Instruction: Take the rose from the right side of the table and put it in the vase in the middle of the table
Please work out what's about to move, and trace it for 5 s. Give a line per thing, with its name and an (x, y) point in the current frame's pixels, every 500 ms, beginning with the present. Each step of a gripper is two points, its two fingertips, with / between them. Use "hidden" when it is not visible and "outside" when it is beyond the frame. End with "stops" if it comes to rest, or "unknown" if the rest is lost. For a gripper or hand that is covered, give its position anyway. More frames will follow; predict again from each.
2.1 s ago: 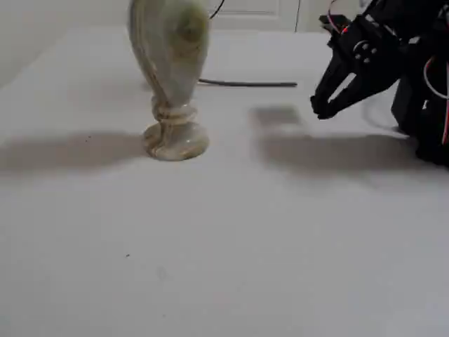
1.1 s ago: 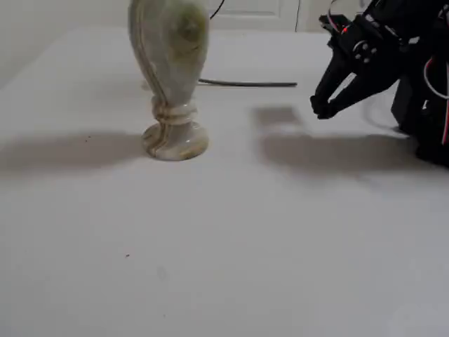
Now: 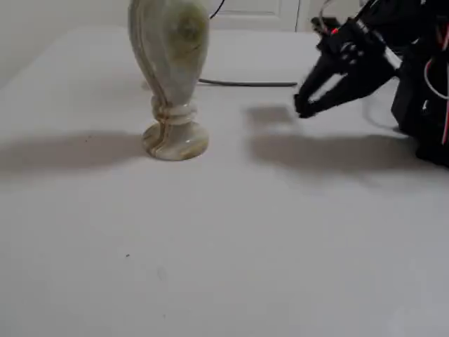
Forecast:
long-stemmed rose: (216, 83) (216, 83) (216, 83) (216, 83) (217, 86) (217, 89) (218, 49) (219, 9) hidden hidden hidden
black robot gripper: (297, 109)/(300, 117) (230, 22)/(246, 55) (178, 32)/(208, 55) (171, 78)/(201, 87) (180, 88)/(199, 94) (189, 99)/(196, 101) outside outside outside outside outside

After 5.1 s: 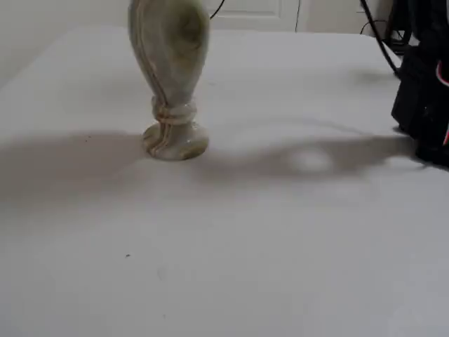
black robot gripper: outside outside outside outside outside outside (297, 56)/(300, 66) (294, 82)/(297, 91) (292, 102)/(296, 110) stops

